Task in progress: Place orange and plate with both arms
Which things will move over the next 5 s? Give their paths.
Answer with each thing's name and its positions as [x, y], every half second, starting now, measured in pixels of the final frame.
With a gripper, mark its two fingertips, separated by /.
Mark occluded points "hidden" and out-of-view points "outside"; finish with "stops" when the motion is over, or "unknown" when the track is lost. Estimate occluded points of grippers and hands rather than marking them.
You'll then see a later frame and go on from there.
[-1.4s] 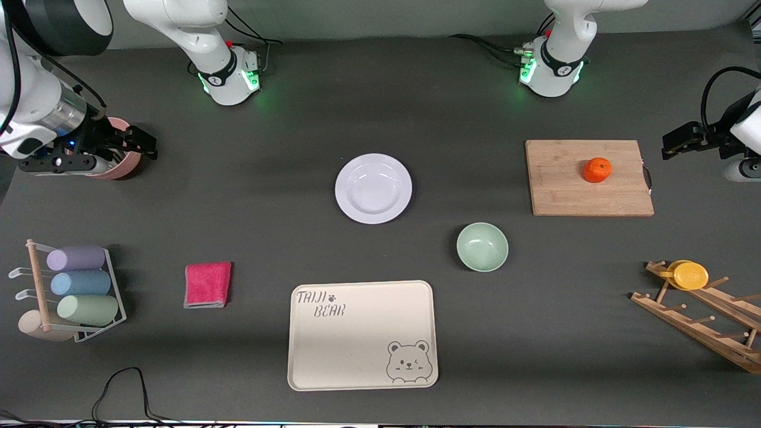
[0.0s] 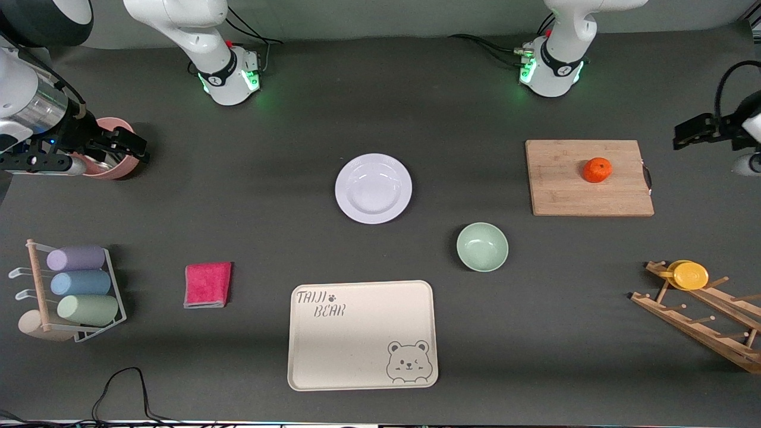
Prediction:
robot's left gripper: [676, 145]/[731, 145] [719, 125]/outside [679, 142]/[727, 142] [625, 155]/[666, 153] [607, 158]/[645, 157] [594, 166]/[629, 166] [592, 176]/[624, 177] [591, 178]/[622, 178] [595, 180]/[614, 178] [606, 177]/[606, 177] [610, 172]/[627, 170]
robot's right gripper: [106, 158]/[146, 159] [108, 157]/[148, 158] [100, 158]/[139, 160] [98, 162]/[138, 165] stops

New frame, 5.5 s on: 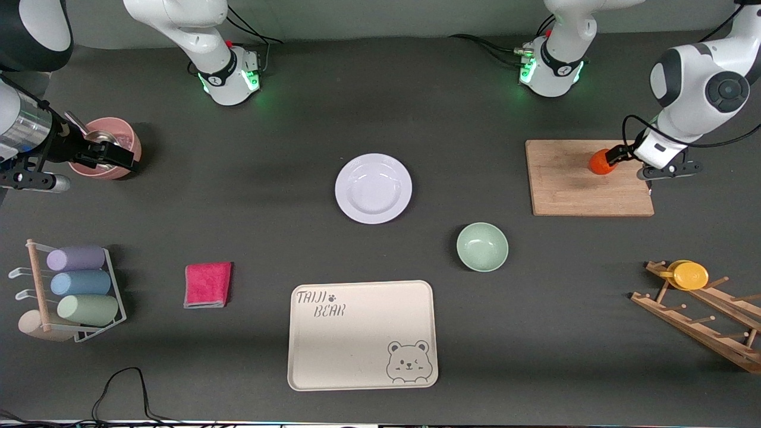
robot's left gripper: [611, 163]/[645, 159] [602, 159]/[635, 155] [605, 170]/[636, 168] [605, 170]/[636, 167] [605, 163]/[635, 159] [606, 162]/[635, 157] [608, 164]/[624, 161] [613, 165]/[614, 165] [629, 171]/[653, 167] [688, 130]/[736, 125] [640, 129]/[677, 125]
robot's right gripper: [98, 164]/[136, 168] [99, 165]/[137, 169] [97, 165]/[134, 169] [92, 167]/[128, 173] [94, 173]/[129, 181] [82, 176]/[117, 186] [83, 177]/[118, 187] [97, 180]/[134, 188] stops

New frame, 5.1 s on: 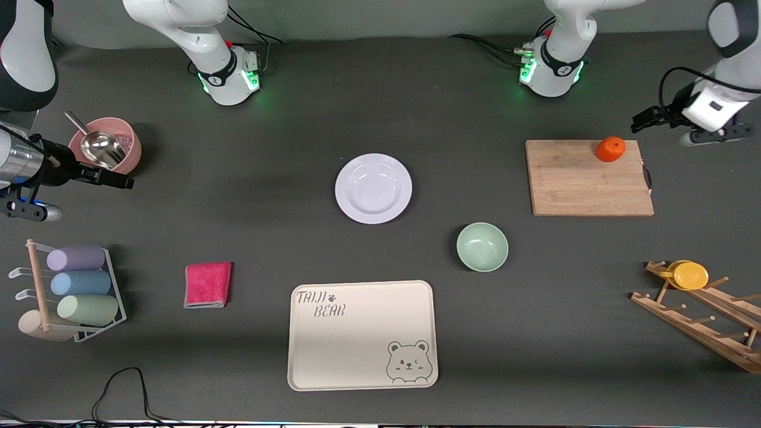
orange: [610, 149] [610, 149] [610, 148] [611, 148] [612, 148] [612, 147] [613, 147] [620, 153] [641, 151] [612, 146] [503, 162]
robot's left gripper: [634, 130]/[670, 125] [614, 140]/[644, 136] [613, 152]/[643, 148] [607, 159]/[637, 155] [604, 152]/[632, 146] [604, 148]/[630, 142] [605, 148]/[625, 143] [607, 152]/[627, 148] [636, 151]/[663, 148] [600, 147]/[633, 142] [447, 175]/[475, 166]

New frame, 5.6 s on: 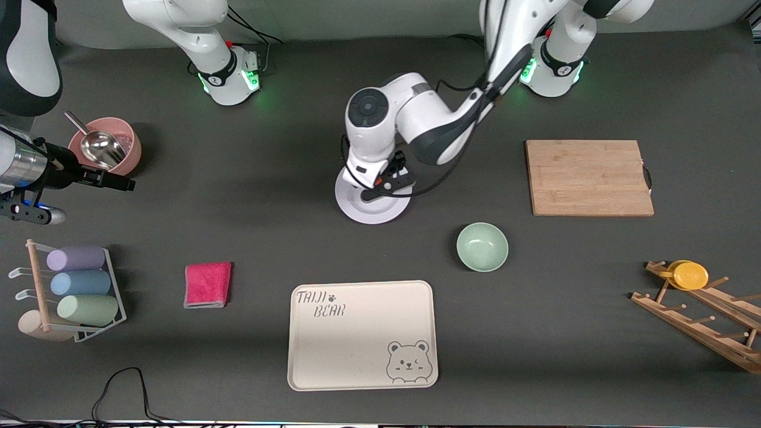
orange: [380, 180] [375, 190] [373, 196] stops
robot's left gripper: [366, 185]/[388, 176] [357, 193]/[378, 185] [355, 194]/[381, 184] [376, 212]/[407, 199] [470, 227]/[509, 214] [588, 209]/[634, 199] [667, 170]/[719, 161] [670, 157]/[723, 152] [646, 166]/[695, 163] stops
robot's right gripper: [95, 177]/[132, 186] [88, 177]/[126, 186] [79, 182]/[118, 191] [74, 183]/[113, 192] [91, 185]/[128, 192] [120, 193]/[149, 200] [159, 199]/[182, 203] [182, 201]/[205, 196] [211, 202]/[228, 199] [245, 211]/[261, 210] [262, 209]/[277, 210]

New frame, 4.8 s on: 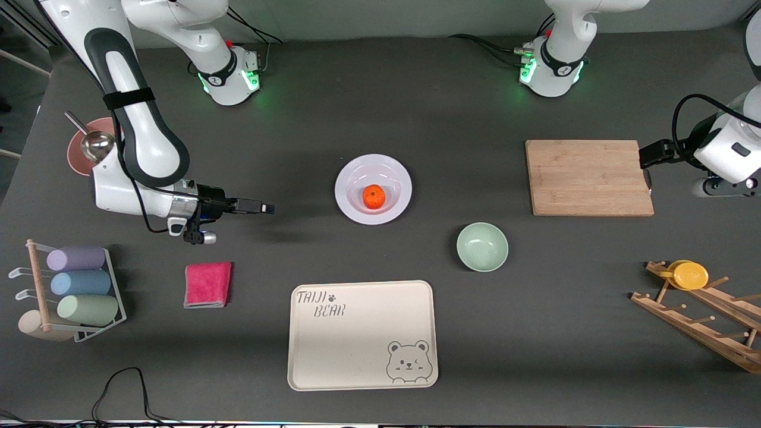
orange: [373, 197] [373, 197] [373, 197] [373, 197] [373, 197] [373, 197] [373, 197] [373, 197] [374, 198] [373, 205] [378, 217]
pale lavender plate: [373, 188] [373, 188] [373, 188] [373, 188] [373, 188] [373, 188] [373, 188] [373, 188] [374, 190] [373, 196] [372, 210]
robot's right gripper: [257, 210]/[273, 210] [266, 210]/[279, 209] [283, 211]/[296, 210] [295, 210]/[306, 207] [313, 203]/[325, 200] [325, 201]/[337, 195] [330, 199]/[342, 192] [340, 195]/[351, 189] [344, 195]/[346, 194] [344, 198]/[345, 197] [342, 206]/[343, 206]

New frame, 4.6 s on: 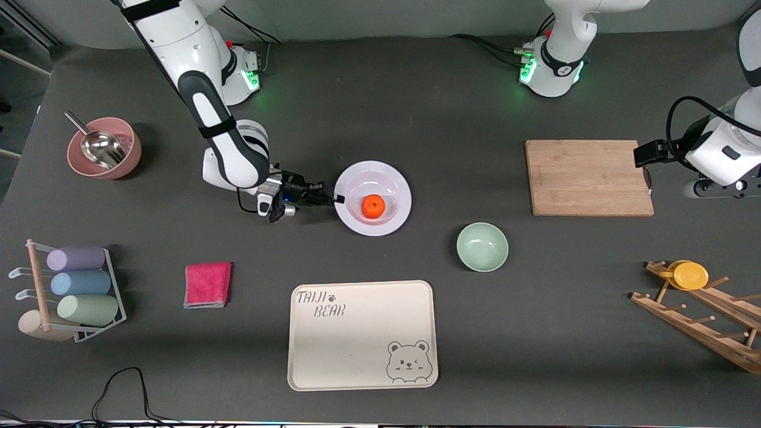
orange: [372, 207] [380, 221] [379, 247] [372, 283] [365, 318] [370, 334] stops
pale lavender plate: [372, 199] [372, 214] [367, 241] [359, 275] [351, 309] [358, 326] [361, 334] stops
robot's right gripper: [343, 200]/[344, 199] [341, 211]/[342, 210] [335, 239]/[335, 239] [320, 268]/[321, 268] [313, 303]/[313, 303] [328, 328]/[329, 328] [328, 332]/[329, 332] [327, 330]/[331, 330] [314, 327]/[329, 326] [287, 330]/[310, 326] [242, 308]/[269, 301]

